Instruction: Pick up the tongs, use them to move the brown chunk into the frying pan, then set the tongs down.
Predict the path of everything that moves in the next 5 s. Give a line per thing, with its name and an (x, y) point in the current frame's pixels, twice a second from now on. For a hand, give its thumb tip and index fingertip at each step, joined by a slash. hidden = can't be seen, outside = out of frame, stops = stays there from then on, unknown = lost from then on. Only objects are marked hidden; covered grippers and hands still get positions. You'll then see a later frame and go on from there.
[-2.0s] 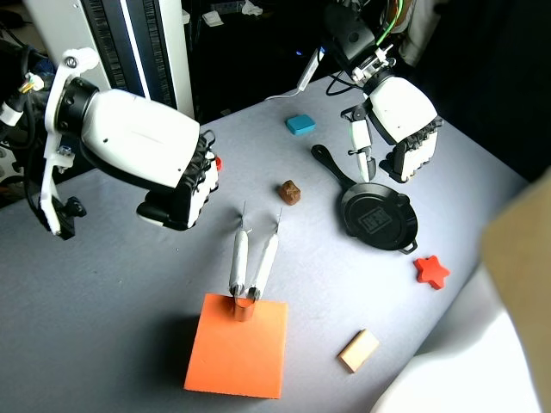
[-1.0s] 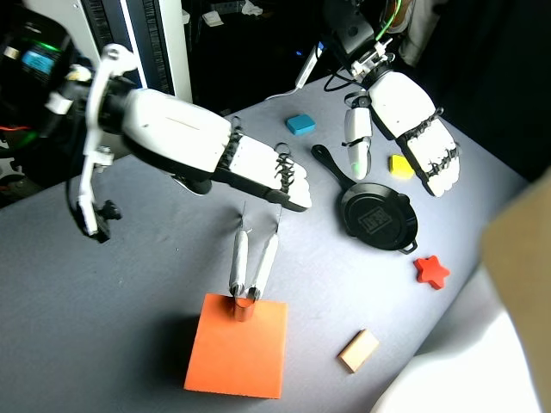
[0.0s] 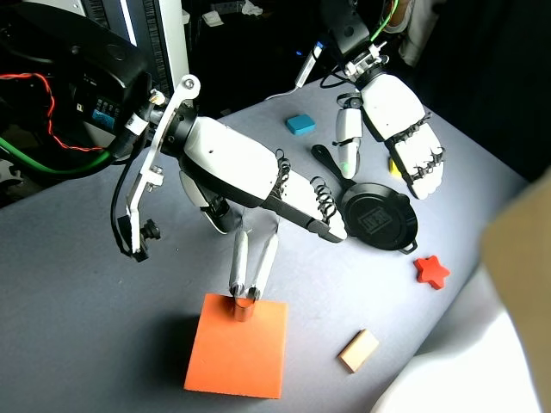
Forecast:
left robot hand: (226, 229)/(337, 218) (229, 236)/(341, 228) (224, 235)/(331, 240) (219, 235)/(322, 252) (219, 244)/(319, 258) (219, 247)/(317, 259) (220, 252)/(315, 267) (214, 263)/(308, 277) (220, 259)/(310, 276) (224, 268)/(284, 277) (225, 270)/(272, 275)

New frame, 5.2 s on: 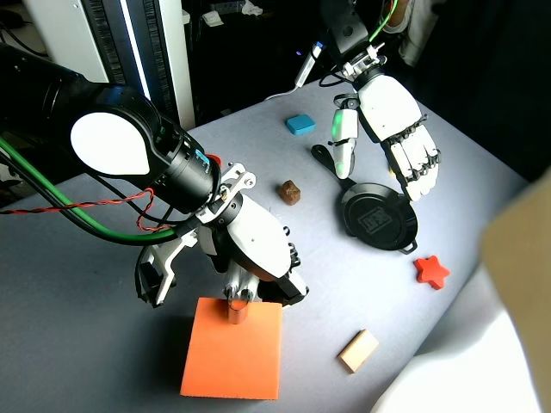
white-handled metal tongs: (245, 270) (238, 276) (235, 259) (230, 230) (233, 208) (241, 197) (250, 192) (257, 188) (256, 191) (255, 194) (260, 198)
orange box: (232, 349) (224, 362) stops
left robot hand: (225, 270)/(269, 274) (216, 276)/(261, 285) (216, 261)/(259, 272) (216, 232)/(255, 251) (221, 208)/(252, 231) (231, 195)/(257, 219) (240, 190)/(267, 214) (248, 187)/(274, 209) (246, 190)/(270, 211) (245, 192)/(266, 213) (250, 196)/(268, 216)
right robot hand: (342, 177)/(412, 200) (342, 177)/(414, 201) (344, 178)/(415, 200) (352, 179)/(423, 201) (363, 181)/(433, 202) (368, 182)/(439, 202) (371, 182)/(443, 200) stops

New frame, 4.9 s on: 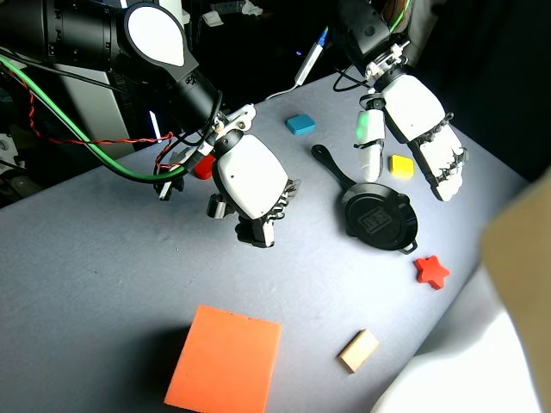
white-handled metal tongs: (254, 196) (284, 205) (314, 215) (346, 228) (345, 229) (345, 227) (322, 216) (284, 211) (279, 211) (275, 225) (274, 228)
left robot hand: (244, 194)/(263, 214) (274, 203)/(291, 224) (304, 212)/(321, 234) (335, 224)/(353, 245) (334, 224)/(354, 246) (334, 224)/(364, 249) (309, 214)/(343, 239) (270, 209)/(308, 231) (264, 207)/(307, 224) (253, 214)/(311, 227) (218, 197)/(259, 206)
right robot hand: (371, 181)/(443, 200) (381, 182)/(453, 200) (390, 182)/(463, 200) (399, 182)/(473, 200) (403, 182)/(479, 199) (402, 182)/(478, 200) (400, 183)/(476, 200) (386, 184)/(461, 204) (360, 185)/(435, 209) (340, 183)/(412, 212) (337, 182)/(387, 196)

